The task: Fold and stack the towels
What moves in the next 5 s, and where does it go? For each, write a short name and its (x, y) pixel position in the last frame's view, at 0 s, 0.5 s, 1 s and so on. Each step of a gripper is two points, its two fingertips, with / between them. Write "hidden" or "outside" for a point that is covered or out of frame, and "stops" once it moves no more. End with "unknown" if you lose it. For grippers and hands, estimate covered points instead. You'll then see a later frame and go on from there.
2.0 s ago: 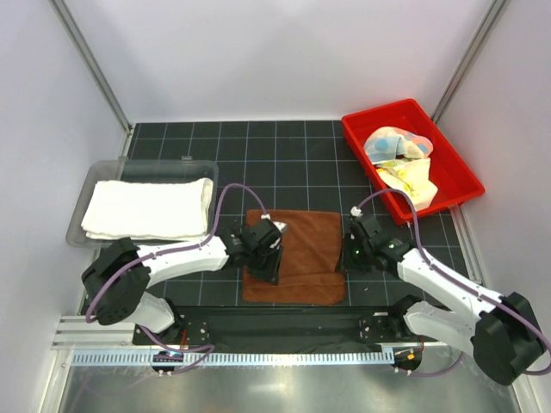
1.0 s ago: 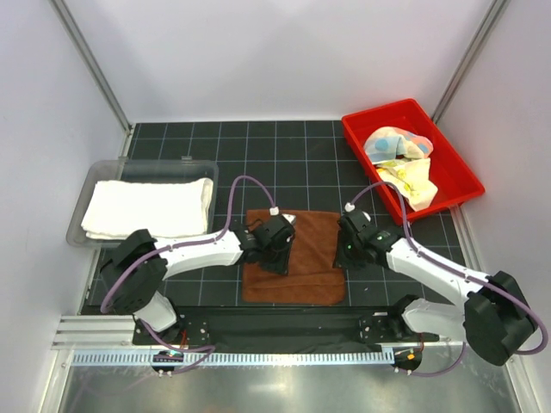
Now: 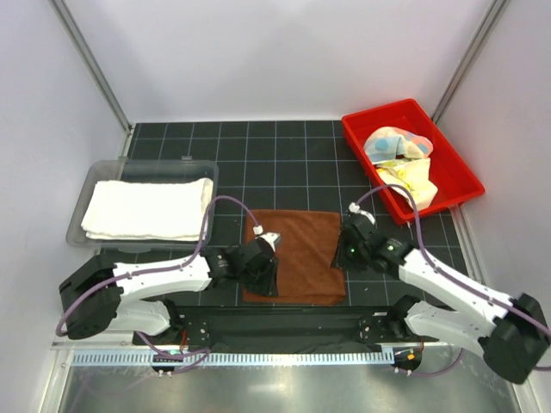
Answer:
brown towel: (294, 256) (294, 256) (294, 234) (293, 216) (293, 211) stops
robot's left gripper: (272, 290)/(277, 291) (260, 222)/(264, 221) (257, 204)/(261, 203) (250, 179)/(255, 178) (243, 218)/(249, 217) (241, 234)/(248, 233) (246, 236)/(253, 235) (246, 242)/(253, 242) stops
robot's right gripper: (332, 265)/(337, 266) (325, 224)/(329, 224) (321, 205)/(325, 205) (322, 180)/(326, 180) (332, 224)/(333, 224) (337, 248)/(337, 248) (335, 243)/(338, 244) (335, 236)/(340, 237) (338, 236)/(344, 237) stops

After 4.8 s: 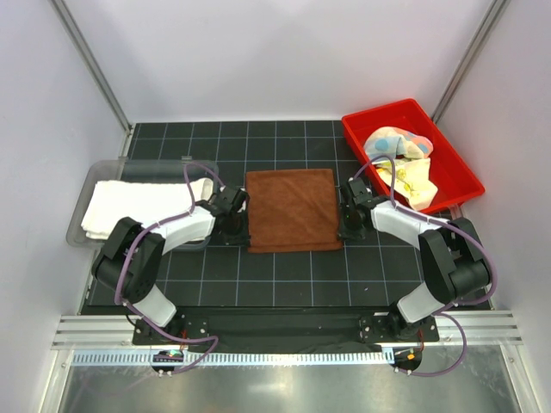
robot's left gripper: (249, 244)/(249, 244) (249, 243)/(249, 243) (250, 243)/(250, 243) (252, 230)/(252, 230) (249, 242)/(254, 242) (247, 244)/(254, 244) (247, 243)/(253, 243) (249, 241)/(255, 240) (252, 239)/(258, 239) stops
robot's right gripper: (339, 238)/(343, 239) (342, 238)/(344, 238) (343, 236)/(343, 237) (338, 224)/(339, 224) (338, 237)/(339, 237) stops

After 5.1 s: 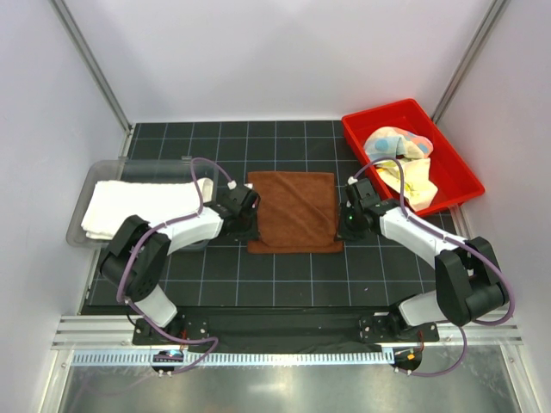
robot's left gripper: (257, 237)/(257, 237) (253, 236)/(253, 236) (250, 241)/(250, 241) (247, 259)/(247, 259) (248, 259)/(249, 259) (251, 210)/(258, 210) (253, 188)/(258, 188) (247, 186)/(255, 188) (249, 176)/(256, 180) (250, 186)/(256, 190) (249, 185)/(255, 189)
robot's right gripper: (336, 239)/(336, 239) (337, 237)/(337, 237) (336, 233)/(336, 233) (344, 252)/(344, 252) (344, 254)/(346, 254) (334, 226)/(340, 227) (335, 234)/(340, 234) (320, 182)/(332, 179) (329, 182)/(339, 176) (328, 184)/(335, 179) (328, 186)/(334, 182)

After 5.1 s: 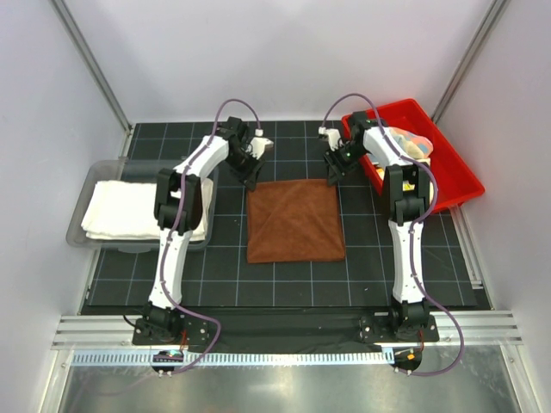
brown towel: (294, 221) (294, 221) (294, 205) (295, 177) (298, 196) (297, 214) (292, 205) (289, 197) (289, 203) (289, 210) (290, 212)
robot's left gripper: (249, 186)/(255, 190) (249, 185)/(253, 188) (249, 179)/(249, 179) (240, 140)/(240, 140) (245, 179)/(245, 179) (246, 182)/(246, 182) (248, 161)/(248, 161) (246, 167)/(246, 167) (245, 173)/(245, 173) (245, 199)/(245, 199) (244, 209)/(244, 209)
robot's right gripper: (328, 185)/(334, 181) (329, 185)/(334, 182) (334, 174)/(335, 174) (351, 130)/(351, 130) (361, 173)/(361, 172) (338, 181)/(339, 181) (328, 162)/(328, 161) (330, 163)/(330, 162) (338, 171)/(338, 170) (340, 195)/(340, 195) (339, 203)/(339, 203)

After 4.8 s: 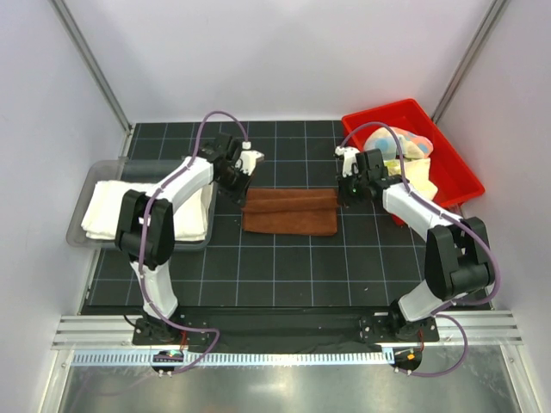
robot's left gripper: (244, 205)/(244, 205) (244, 213)/(244, 213) (243, 220)/(243, 220) (241, 223)/(246, 226) (244, 226)/(253, 229) (245, 222)/(254, 224) (246, 238)/(255, 240) (256, 219)/(265, 220) (245, 235)/(255, 236) (238, 216)/(250, 215) (243, 224)/(255, 220)
robot's right gripper: (340, 201)/(340, 201) (339, 212)/(339, 212) (337, 216)/(338, 215) (337, 224)/(345, 222) (332, 231)/(339, 231) (328, 225)/(335, 226) (319, 232)/(324, 233) (322, 231)/(327, 231) (327, 228)/(332, 229) (328, 221)/(333, 221) (329, 217)/(335, 217)

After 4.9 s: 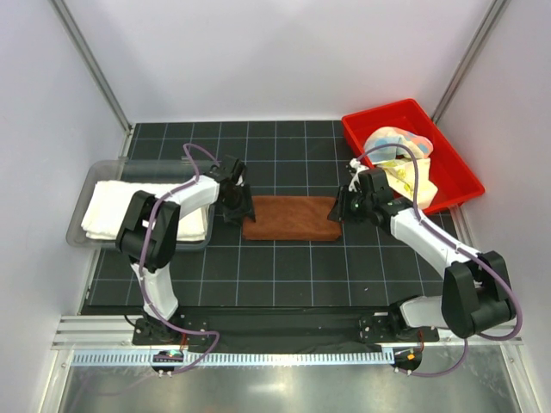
brown towel: (292, 218) (292, 218) (281, 219) (224, 211) (187, 200) (166, 209) (157, 208) stops
yellow towel: (410, 181) (410, 181) (410, 181) (410, 181) (410, 181) (410, 181) (410, 181) (410, 181) (410, 181) (410, 181) (405, 159)
robot's left gripper: (242, 224)/(255, 220) (253, 221)/(254, 221) (241, 213)/(241, 213) (189, 192)/(189, 192) (143, 187)/(143, 187) (118, 194)/(128, 193) (112, 181)/(127, 175) (193, 179)/(222, 175) (246, 207)/(272, 214) (241, 200)/(267, 204) (239, 188)/(265, 192)
robot's right gripper: (328, 217)/(334, 218) (328, 216)/(334, 217) (319, 215)/(343, 216) (319, 215)/(343, 217) (318, 216)/(343, 218) (319, 215)/(344, 217) (320, 215)/(345, 217) (348, 147)/(376, 157) (408, 154)/(430, 170) (408, 165)/(410, 167) (407, 127)/(407, 127)

